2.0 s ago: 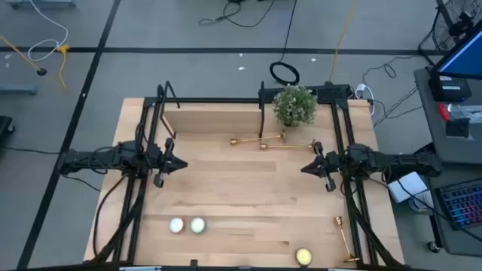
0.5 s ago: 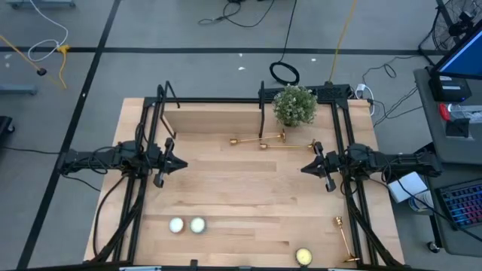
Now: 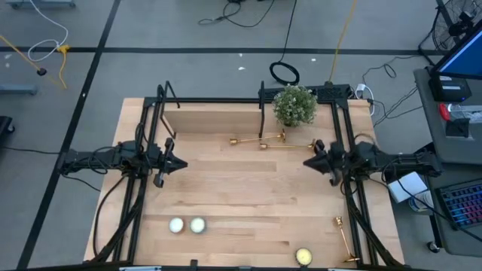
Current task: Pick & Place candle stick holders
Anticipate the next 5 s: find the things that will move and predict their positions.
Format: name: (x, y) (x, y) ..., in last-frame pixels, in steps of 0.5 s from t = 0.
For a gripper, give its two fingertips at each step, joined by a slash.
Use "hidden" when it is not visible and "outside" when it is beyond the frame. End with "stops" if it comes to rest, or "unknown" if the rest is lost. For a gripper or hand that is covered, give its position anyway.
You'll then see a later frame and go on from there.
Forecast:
robot's left gripper: (188, 165)/(187, 167) (188, 165)/(187, 167) (182, 135)/(183, 136) (146, 115)/(144, 116) (174, 127)/(172, 128) (206, 110)/(207, 112) (202, 103)/(204, 109) (201, 107)/(202, 118) (199, 105)/(202, 115) (205, 110)/(208, 120) (208, 117)/(209, 120)
robot's right gripper: (304, 163)/(304, 163) (315, 129)/(315, 129) (321, 120)/(321, 120) (322, 120)/(322, 120) (322, 120)/(322, 120) (319, 121)/(319, 121) (317, 125)/(317, 125) (316, 129)/(313, 128) stops

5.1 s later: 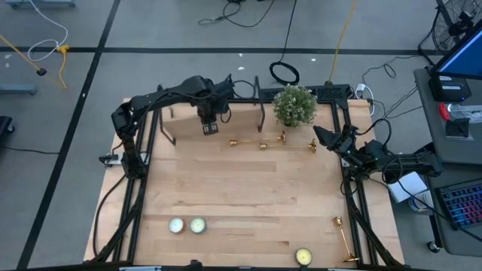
wooden shelf with black metal legs: (212, 114) (205, 108) (237, 81) (255, 107) (244, 134) (233, 161) (224, 147) (221, 128) (234, 148) (255, 183) (249, 185)
robot's left gripper: (209, 119)/(210, 121) (205, 107)/(207, 109) (225, 83)/(226, 83) (242, 105)/(243, 105) (237, 150)/(238, 149) (222, 182)/(222, 182) (212, 149)/(212, 148) (217, 126)/(217, 125) (222, 148)/(222, 147) (243, 180)/(243, 179) (233, 186)/(232, 185)
robot's right gripper: (316, 129)/(312, 128) (315, 129)/(312, 129) (316, 129)/(312, 129) (316, 130)/(312, 129) (319, 129)/(315, 128) (318, 132)/(313, 131) (316, 142)/(310, 141) (315, 146)/(308, 144) stops

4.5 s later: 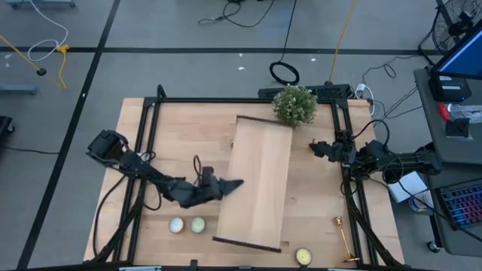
wooden shelf with black metal legs: (255, 183) (249, 185) (249, 191) (254, 197) (254, 195) (252, 195) (252, 195) (252, 196) (252, 197) (254, 198) (257, 201)
robot's left gripper: (243, 180)/(243, 179) (233, 186)/(232, 185) (237, 191)/(237, 190) (242, 193)/(242, 192) (241, 196)/(241, 195) (240, 197)/(240, 196) (241, 198)/(241, 197) (241, 198)/(241, 197) (241, 200)/(241, 199) (243, 199)/(243, 198) (247, 207)/(248, 206)

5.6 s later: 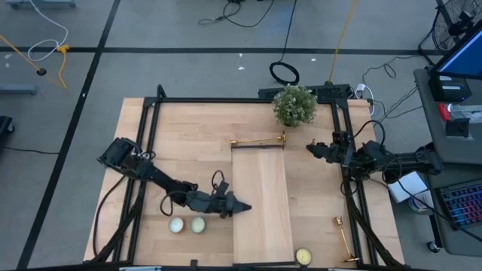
robot's left gripper: (249, 209)/(251, 207) (243, 205)/(250, 202) (214, 206)/(218, 205) (210, 215)/(211, 216) (216, 194)/(216, 194) (219, 177)/(219, 177) (221, 163)/(221, 163) (221, 165)/(222, 165) (222, 167)/(222, 167) stops
robot's right gripper: (311, 150)/(306, 149) (310, 150)/(305, 149) (308, 157)/(303, 156) (317, 150)/(309, 149) (322, 139)/(314, 138) (327, 129)/(319, 127) (316, 137)/(307, 132) (292, 145)/(288, 137) (295, 147)/(299, 139) (301, 153)/(303, 144) (295, 149)/(297, 140)

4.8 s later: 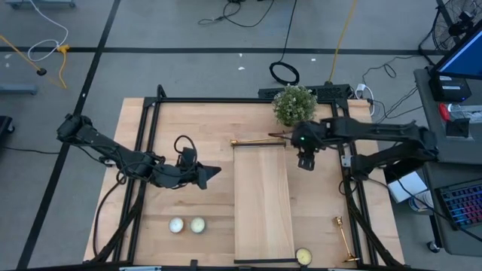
gold candlestick holder: (288, 146) (288, 146) (288, 146) (289, 146) (289, 147) (291, 147) (288, 136) (281, 115) (275, 103) (279, 121) (283, 137)
gold candlestick holder: (258, 139) (258, 139) (258, 139) (258, 137) (258, 131) (257, 126) (254, 128) (250, 134) (246, 138) stops
robot's right gripper: (296, 152)/(299, 143) (297, 149)/(299, 141) (295, 147)/(297, 139) (296, 147)/(299, 139) (298, 147)/(299, 145) (299, 147)/(299, 146) (297, 148)/(298, 148) (291, 119)/(292, 118) (278, 109)/(278, 109) (278, 135)/(278, 135) (277, 151)/(278, 150)

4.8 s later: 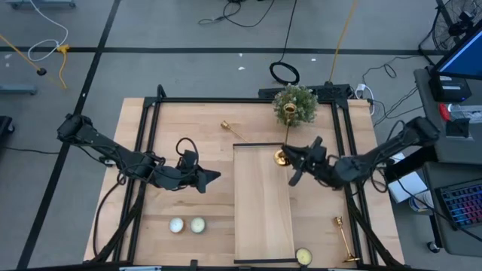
gold candlestick holder: (286, 135) (278, 140) (270, 145) (273, 144) (277, 144) (279, 146) (280, 148) (281, 151) (281, 151) (281, 152) (280, 155)
robot's right gripper: (282, 145)/(283, 145) (272, 153)/(273, 153) (268, 153)/(268, 152) (271, 150)/(271, 149) (276, 152)/(277, 151) (274, 154)/(275, 153) (273, 155)/(277, 151) (272, 155)/(277, 151) (272, 154)/(277, 150) (277, 152)/(286, 143) (275, 172)/(279, 160)

